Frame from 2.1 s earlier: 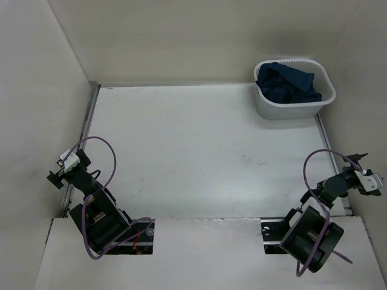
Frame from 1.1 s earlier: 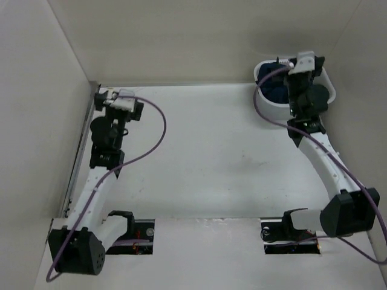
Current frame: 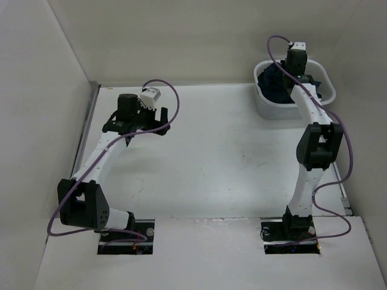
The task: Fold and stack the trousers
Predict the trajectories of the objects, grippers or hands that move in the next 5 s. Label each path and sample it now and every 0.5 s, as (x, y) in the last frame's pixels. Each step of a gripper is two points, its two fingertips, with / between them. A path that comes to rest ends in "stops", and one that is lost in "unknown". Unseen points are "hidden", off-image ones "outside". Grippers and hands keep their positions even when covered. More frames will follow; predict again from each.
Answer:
dark blue jeans: (286, 83) (276, 73) (226, 126) (207, 166) (209, 166) (204, 166) (189, 169) (187, 170) (190, 165) (194, 160) (199, 156)
robot's left gripper: (151, 120)/(170, 126) (126, 123)/(149, 126) (92, 122)/(117, 117) (122, 135)/(144, 139) (165, 177)/(174, 194) (155, 170)/(156, 171) (109, 139)/(112, 140) (128, 120)/(131, 122) (125, 114)/(140, 127) (151, 179)/(153, 198) (170, 174)/(170, 183)
robot's right gripper: (288, 77)/(288, 77) (293, 9)/(293, 9) (134, 132)/(155, 109) (219, 132)/(241, 130) (262, 144)/(277, 156) (262, 136)/(262, 136) (233, 179)/(239, 182) (246, 184)/(262, 197) (239, 186)/(240, 188) (253, 123)/(253, 123) (258, 126)/(258, 126)

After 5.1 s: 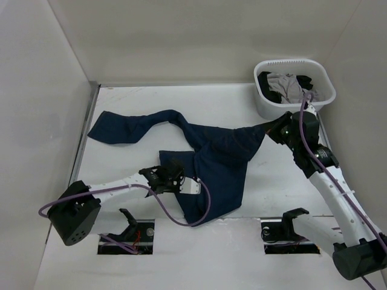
dark blue jeans: (200, 155) (194, 152) (189, 150) (186, 150) (189, 150) (195, 150) stops
robot's left gripper: (171, 181)/(171, 183) (102, 146)/(102, 148) (115, 122)/(120, 126) (80, 143)/(94, 146) (90, 143)/(103, 141) (97, 158)/(108, 154) (95, 159)/(96, 159) (79, 150)/(94, 154) (97, 142)/(110, 144) (84, 163)/(86, 163) (93, 144)/(112, 151)
robot's right gripper: (264, 124)/(264, 124) (287, 121)/(287, 121) (277, 131)/(277, 131) (269, 136)/(269, 136) (310, 138)/(310, 138) (307, 139)/(307, 139) (304, 139)/(304, 139) (298, 136)/(298, 136) (294, 136)/(294, 136) (298, 133)/(298, 133) (300, 133)/(300, 133)

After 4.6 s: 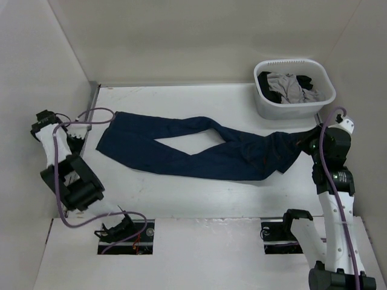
dark blue jeans: (195, 150) (195, 150) (196, 151) (202, 149) (208, 148) (211, 142) (248, 140) (257, 150) (253, 153) stops
robot's left gripper: (76, 163)/(79, 163) (96, 145)/(114, 150) (106, 155)/(108, 155) (76, 179)/(79, 182) (119, 140)/(120, 139) (103, 116)/(104, 115) (88, 147)/(95, 145) (132, 163)/(134, 175) (161, 185)/(153, 196) (164, 184)/(160, 190) (158, 166)/(158, 167)
robot's right gripper: (300, 133)/(300, 133) (300, 133)/(300, 133) (301, 132)/(301, 132) (308, 126)/(308, 126) (305, 127)/(305, 127) (303, 127)/(303, 127) (364, 73)/(364, 73) (316, 68)/(316, 68) (323, 76)/(323, 76) (323, 84)/(323, 84) (322, 89)/(322, 89)

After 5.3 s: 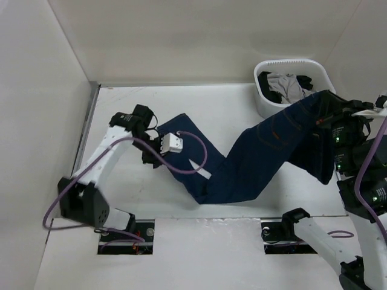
dark blue jeans: (255, 152) (255, 151) (257, 148) (253, 149) (249, 145) (245, 144) (246, 148) (244, 151) (232, 153) stops
robot's left gripper: (162, 163)/(162, 165) (153, 158)/(154, 159) (181, 134)/(181, 135) (142, 125)/(143, 125) (164, 120)/(165, 120) (113, 129)/(113, 127) (122, 150)/(123, 151) (123, 130)/(126, 131) (112, 117)/(122, 119) (120, 156)/(128, 156) (119, 149)/(127, 148)
robot's right gripper: (326, 89)/(326, 89) (336, 91)/(336, 91) (331, 92)/(331, 92) (329, 97)/(329, 97) (330, 100)/(330, 100) (340, 105)/(340, 105) (344, 105)/(344, 105) (337, 105)/(337, 105) (322, 112)/(322, 112) (317, 116)/(317, 116) (318, 115)/(318, 115)

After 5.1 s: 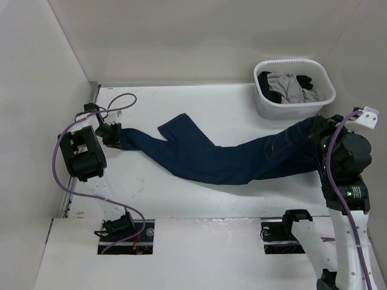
dark blue jeans: (230, 155) (227, 150) (215, 147) (204, 166) (202, 168) (200, 169) (197, 164) (194, 156) (173, 150) (175, 151) (177, 152)
robot's left gripper: (123, 148)/(126, 147) (105, 144)/(106, 144) (82, 164)/(84, 164) (83, 189)/(85, 189) (89, 150)/(97, 153) (157, 114)/(166, 118) (164, 121)/(167, 123) (128, 117)/(130, 117) (99, 114)/(101, 113) (101, 114)/(103, 114) (107, 116)/(109, 116)
robot's right gripper: (318, 115)/(318, 115) (320, 102)/(320, 102) (326, 98)/(326, 98) (326, 153)/(326, 153) (317, 169)/(317, 169) (311, 163)/(311, 163) (309, 161)/(309, 161) (294, 133)/(294, 133) (273, 167)/(273, 168) (272, 150)/(285, 166) (273, 149)/(286, 160)

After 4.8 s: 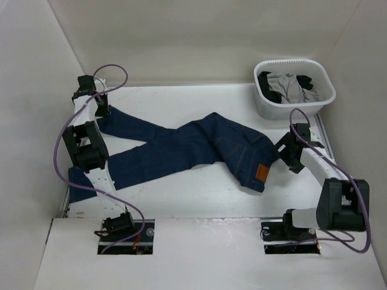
dark blue jeans: (177, 152) (177, 152) (196, 151) (208, 146) (208, 150) (209, 155) (209, 159) (209, 159) (209, 159) (209, 159) (213, 159)
robot's left gripper: (106, 116)/(107, 116) (104, 116)/(106, 116) (100, 113)/(102, 113) (95, 104)/(97, 103) (91, 100)/(93, 99) (91, 127)/(93, 126) (93, 165)/(95, 165) (91, 169)/(99, 168) (97, 145)/(107, 152) (156, 164)/(155, 177) (153, 171)/(153, 172)
robot's right gripper: (274, 154)/(289, 168) (273, 150)/(281, 157) (295, 130)/(295, 130) (310, 129)/(310, 129) (319, 132)/(319, 132) (320, 128)/(320, 128) (309, 139)/(311, 141) (299, 163)/(301, 183) (299, 156)/(305, 177) (292, 167)/(293, 186) (305, 170)/(305, 171)

